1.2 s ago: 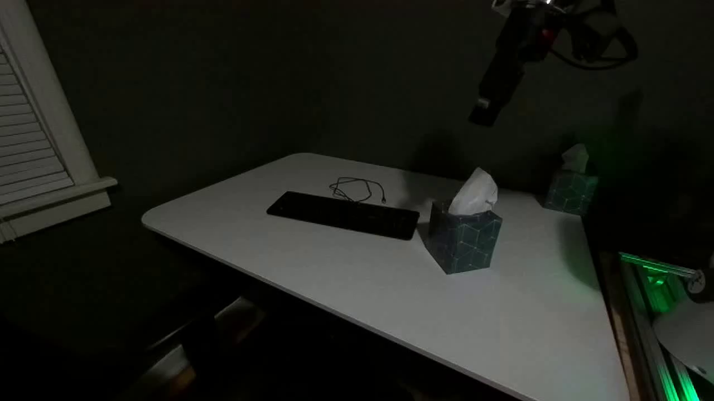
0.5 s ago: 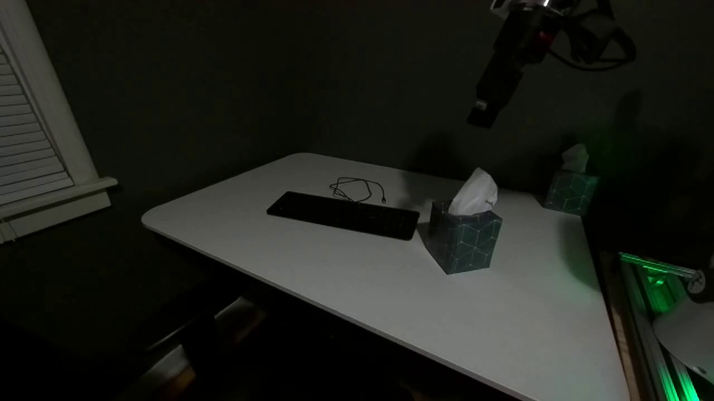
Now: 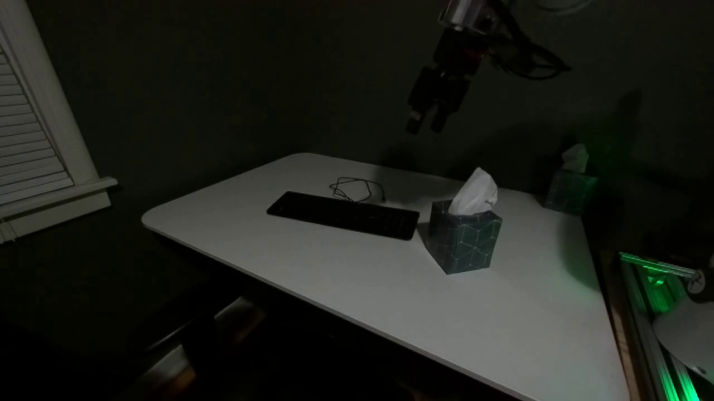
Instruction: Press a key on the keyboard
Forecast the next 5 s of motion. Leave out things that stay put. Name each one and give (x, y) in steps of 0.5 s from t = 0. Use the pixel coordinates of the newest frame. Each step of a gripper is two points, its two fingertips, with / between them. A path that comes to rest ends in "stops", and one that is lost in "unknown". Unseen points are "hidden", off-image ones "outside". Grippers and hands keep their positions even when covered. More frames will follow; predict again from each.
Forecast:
gripper: (433, 132)/(412, 135) (395, 166)/(381, 171) (384, 190)/(384, 190) (382, 202)/(382, 203) (379, 214)/(379, 214) (379, 216)/(379, 216) stops

